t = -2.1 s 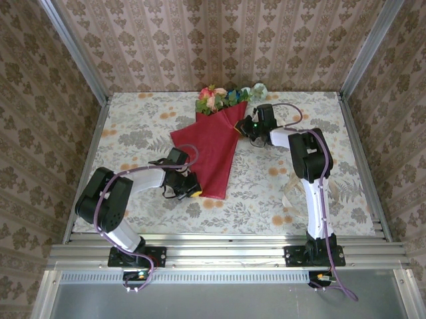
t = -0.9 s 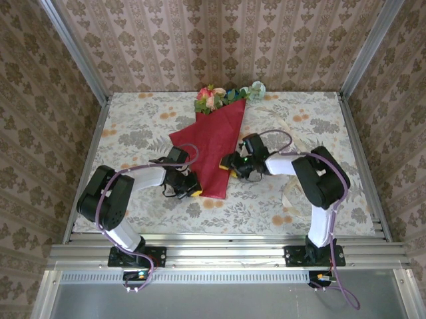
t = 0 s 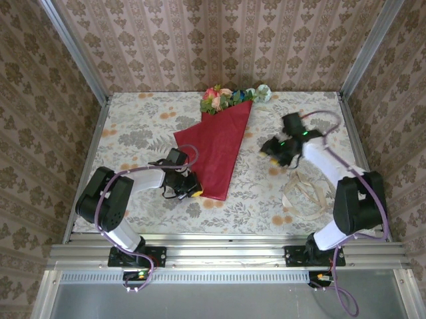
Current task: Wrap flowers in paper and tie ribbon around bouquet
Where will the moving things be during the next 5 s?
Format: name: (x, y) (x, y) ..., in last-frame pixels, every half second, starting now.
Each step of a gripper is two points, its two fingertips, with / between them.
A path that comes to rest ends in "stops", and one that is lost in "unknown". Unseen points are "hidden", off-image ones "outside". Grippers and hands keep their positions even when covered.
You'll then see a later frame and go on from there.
cream ribbon: (303, 167) (303, 167) (303, 167) (303, 167) (303, 167) (302, 167) (282, 161) (239, 154) (225, 166) stops
robot's left gripper: (201, 193)/(201, 193) (201, 193)/(201, 193) (204, 190)/(204, 190) (204, 190)/(204, 190) (204, 190)/(204, 190) (204, 190)/(204, 190) (204, 190)/(204, 190) (206, 190)/(207, 189) (209, 188)/(209, 188) (205, 189)/(208, 186) (196, 184)/(204, 176)
robot's right gripper: (261, 154)/(269, 160) (298, 132)/(310, 136) (296, 142)/(296, 142) (293, 130)/(294, 130) (300, 144)/(313, 148) (301, 148)/(302, 149) (286, 123)/(287, 123) (176, 95)/(176, 95) (182, 128)/(192, 132) (254, 134)/(260, 138) (248, 147)/(251, 150)

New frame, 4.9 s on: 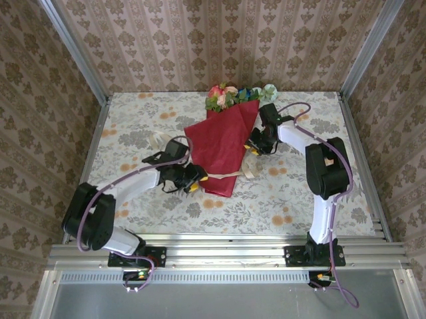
bouquet in red paper: (226, 136) (226, 136) (226, 136) (226, 136) (226, 136) (226, 136) (226, 136) (225, 136) (225, 136) (232, 135) (231, 150)
cream ribbon: (225, 166) (225, 166) (225, 167) (225, 167) (225, 170) (224, 177) (223, 183) (223, 183) (223, 183) (223, 182) (221, 173)
robot's left gripper: (198, 185)/(205, 178) (208, 178)/(214, 169) (213, 179)/(215, 175) (205, 173)/(205, 173) (197, 178)/(197, 178) (179, 193)/(181, 190) (207, 167)/(209, 164) (209, 175)/(209, 175) (195, 170)/(201, 161) (175, 201)/(180, 190) (182, 180)/(182, 180)
robot's right gripper: (248, 147)/(252, 150) (248, 151)/(252, 154) (247, 151)/(249, 153) (259, 152)/(259, 152) (296, 167)/(297, 167) (254, 154)/(264, 160) (232, 164)/(240, 171) (218, 163)/(225, 169) (221, 170)/(221, 170) (231, 166)/(232, 166) (236, 181)/(237, 181)

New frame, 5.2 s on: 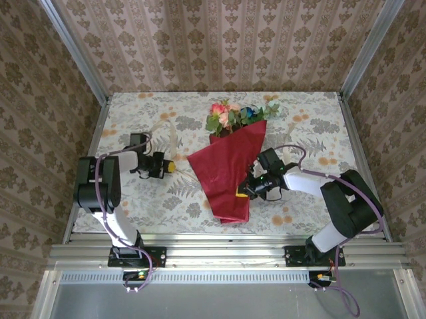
cream ribbon: (220, 170) (220, 171) (219, 172) (218, 173) (223, 166) (231, 158) (236, 161) stops
robot's left gripper: (174, 167)/(174, 167) (154, 143)/(160, 132) (166, 146)/(177, 142) (168, 145)/(168, 145) (201, 115)/(201, 115) (270, 116)/(271, 113) (242, 127)/(252, 112) (206, 157)/(212, 147) (196, 156)/(201, 143) (195, 160)/(200, 147) (198, 153)/(202, 142)
robot's right gripper: (237, 194)/(237, 194) (236, 195)/(243, 200) (245, 184)/(256, 189) (242, 182)/(252, 186) (239, 181)/(248, 185) (237, 179)/(246, 183) (237, 179)/(246, 183) (257, 150)/(271, 158) (285, 143)/(295, 150) (286, 151)/(286, 152) (276, 150)/(276, 150)

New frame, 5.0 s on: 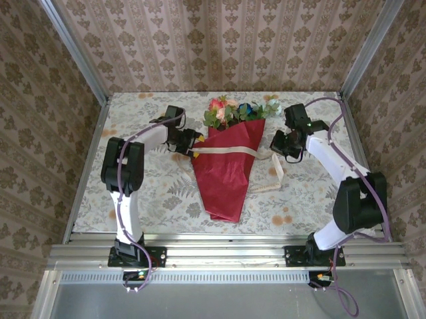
cream ribbon: (238, 162) (235, 162) (233, 160) (231, 160) (229, 163) (226, 170) stops
robot's left gripper: (198, 153)/(202, 142) (201, 157)/(206, 147) (205, 153)/(205, 151) (214, 154)/(214, 154) (216, 158)/(216, 158) (212, 166)/(212, 166) (214, 161)/(214, 161) (213, 155)/(219, 150) (198, 155)/(209, 152) (206, 174)/(219, 178) (217, 174)/(228, 181)
robot's right gripper: (276, 150)/(276, 150) (259, 144)/(259, 144) (250, 141)/(250, 141) (235, 128)/(235, 128) (214, 140)/(214, 140) (216, 165)/(216, 165) (216, 150)/(224, 154) (260, 153)/(268, 159) (258, 156)/(263, 167) (258, 163)/(260, 175) (256, 163)/(258, 173)

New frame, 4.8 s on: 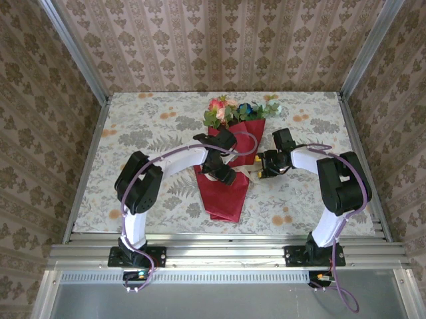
bouquet in red paper: (228, 154) (228, 154) (228, 154) (218, 148) (218, 144) (219, 143) (219, 143) (219, 144) (219, 144) (219, 144) (224, 145)
cream ribbon: (229, 170) (229, 170) (226, 167) (223, 163) (223, 162) (224, 163) (224, 165) (222, 167) (222, 167) (222, 167) (225, 171)
robot's left gripper: (215, 173)/(228, 181) (224, 178)/(226, 179) (210, 171)/(210, 171) (178, 159)/(178, 159) (173, 149)/(173, 148) (170, 140)/(170, 140) (165, 139)/(171, 141) (175, 161)/(184, 151) (185, 161)/(191, 152) (182, 164)/(187, 156) (195, 165)/(196, 164)
robot's right gripper: (256, 162)/(258, 173) (256, 166)/(256, 173) (260, 169)/(260, 169) (276, 152)/(276, 152) (299, 157)/(300, 158) (300, 160)/(300, 160) (297, 158)/(297, 158) (294, 160)/(294, 160) (293, 160)/(293, 160) (292, 160)/(293, 161) (283, 158)/(290, 166)

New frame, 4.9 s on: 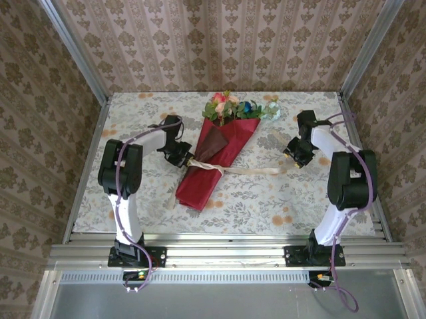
bouquet in red paper: (221, 144) (234, 148) (234, 148) (231, 145) (234, 141) (236, 138) (235, 138) (232, 137) (229, 136) stops
cream ribbon: (223, 169) (234, 175) (234, 175) (233, 170) (231, 170) (230, 171) (229, 170) (224, 169) (221, 169) stops
robot's left gripper: (192, 163)/(192, 162) (210, 173)/(210, 172) (208, 172)/(208, 172) (196, 165)/(196, 165) (179, 166)/(179, 166) (175, 164)/(175, 164) (170, 166)/(170, 166) (166, 158)/(166, 158) (165, 150)/(165, 150) (158, 156)/(158, 156) (157, 157)/(157, 157)
robot's right gripper: (288, 157)/(295, 164) (252, 166)/(256, 176) (252, 173)/(252, 174) (259, 164)/(259, 165) (276, 170)/(276, 170) (290, 173)/(291, 174) (290, 173)/(291, 173) (283, 173)/(283, 173) (276, 175)/(276, 175) (274, 167)/(274, 167) (275, 166)/(275, 166)

